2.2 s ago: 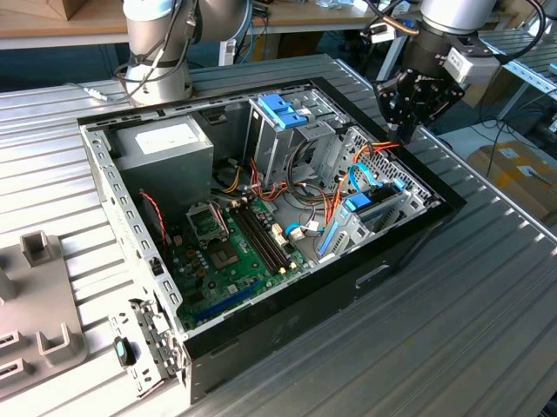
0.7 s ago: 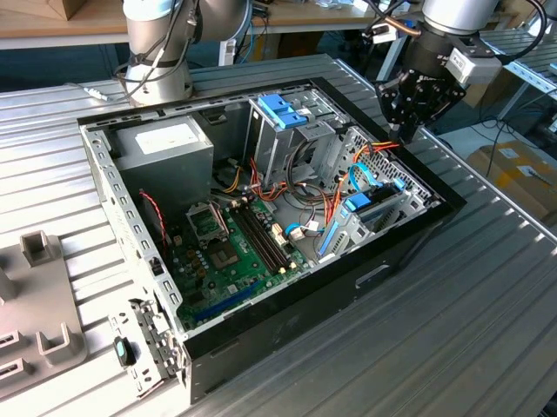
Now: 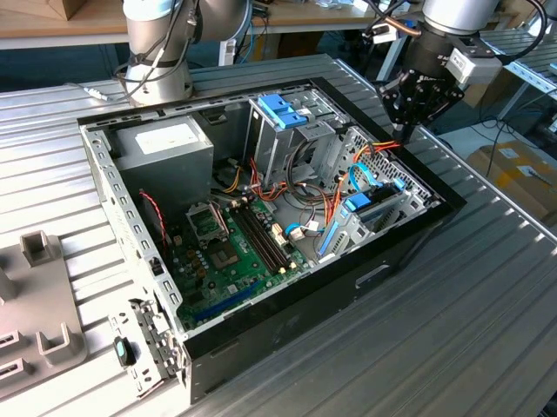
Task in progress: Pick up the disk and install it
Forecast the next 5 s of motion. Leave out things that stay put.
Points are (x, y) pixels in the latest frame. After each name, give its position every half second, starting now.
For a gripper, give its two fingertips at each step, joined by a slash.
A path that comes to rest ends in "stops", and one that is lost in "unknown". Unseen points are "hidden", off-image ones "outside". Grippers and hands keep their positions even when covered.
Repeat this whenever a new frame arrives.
multicolored SATA power cable: (362, 151) (362, 151) (362, 151) (361, 152) (360, 152) (359, 152) (358, 152) (357, 152) (355, 153) stops
gripper: (400, 138)/(403, 138) (400, 138)/(403, 138) (400, 138)/(404, 137) (400, 137)/(404, 137) (399, 137)/(403, 137) (395, 139)/(399, 139) (395, 139)/(399, 139) (394, 139)/(398, 139) (392, 140)/(396, 140) (389, 141)/(393, 141) (386, 143)/(389, 143)

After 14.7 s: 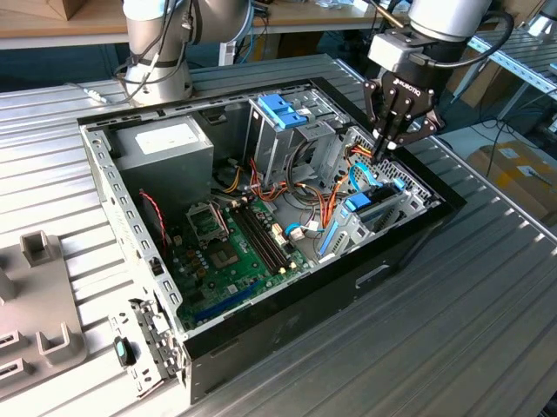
multicolored SATA power cable: (350, 152) (352, 155) (354, 157) (354, 158) (354, 159) stops
gripper: (380, 153)/(383, 155) (384, 157)/(387, 159) (388, 160)/(391, 163) (390, 162)/(393, 165) (390, 163)/(393, 165) (389, 167)/(392, 169) (388, 168)/(391, 170) (387, 169)/(390, 172) (388, 169)/(391, 172) stops

